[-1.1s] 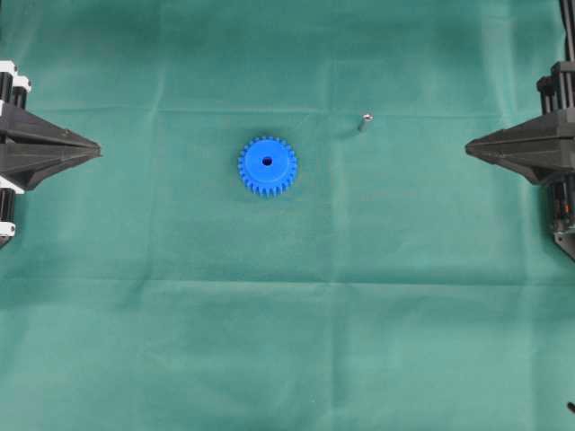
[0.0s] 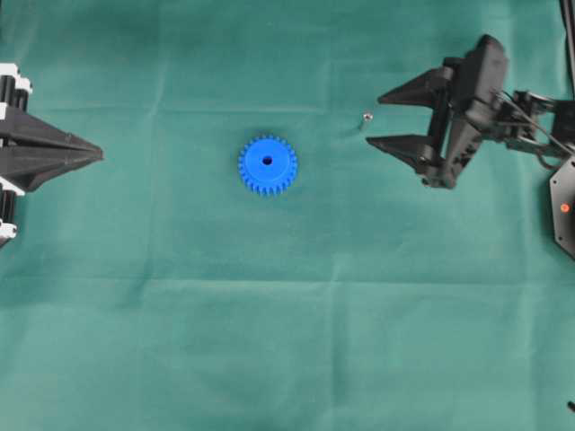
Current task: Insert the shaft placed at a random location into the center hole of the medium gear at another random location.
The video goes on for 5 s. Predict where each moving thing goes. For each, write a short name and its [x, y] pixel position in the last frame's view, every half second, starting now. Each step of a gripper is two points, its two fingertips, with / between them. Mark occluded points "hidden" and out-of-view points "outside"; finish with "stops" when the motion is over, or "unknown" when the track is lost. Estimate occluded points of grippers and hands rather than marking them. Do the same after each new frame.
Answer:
small metal shaft: [365, 122] [365, 122] [365, 122] [363, 121] [360, 113] [347, 113] [316, 128] [286, 143] [267, 154] stops
robot's left gripper: [75, 134]/[74, 142] [76, 135]/[75, 142] [79, 137]/[78, 144] [80, 138]/[79, 145] [81, 139]/[80, 146] [84, 141]/[83, 148] stops
robot's right gripper: [363, 141]/[375, 94] [355, 139]/[371, 97] [355, 124]/[361, 108] [356, 119]/[359, 112] [352, 101]/[355, 94] [339, 106]/[342, 98] [261, 136]/[263, 128] [251, 142]/[252, 133] [253, 151]/[255, 143] [254, 153]/[256, 145] [256, 156]/[257, 148]

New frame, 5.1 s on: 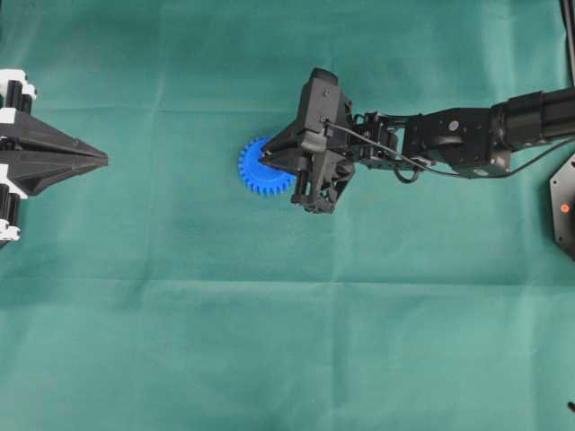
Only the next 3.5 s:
robot's right gripper: [255, 156]/[256, 149] [254, 158]/[256, 150] [252, 169]/[258, 140] [251, 177]/[259, 132] [248, 166]/[258, 118] [265, 158]/[274, 107] [310, 161]/[318, 109] [331, 162]/[338, 109]

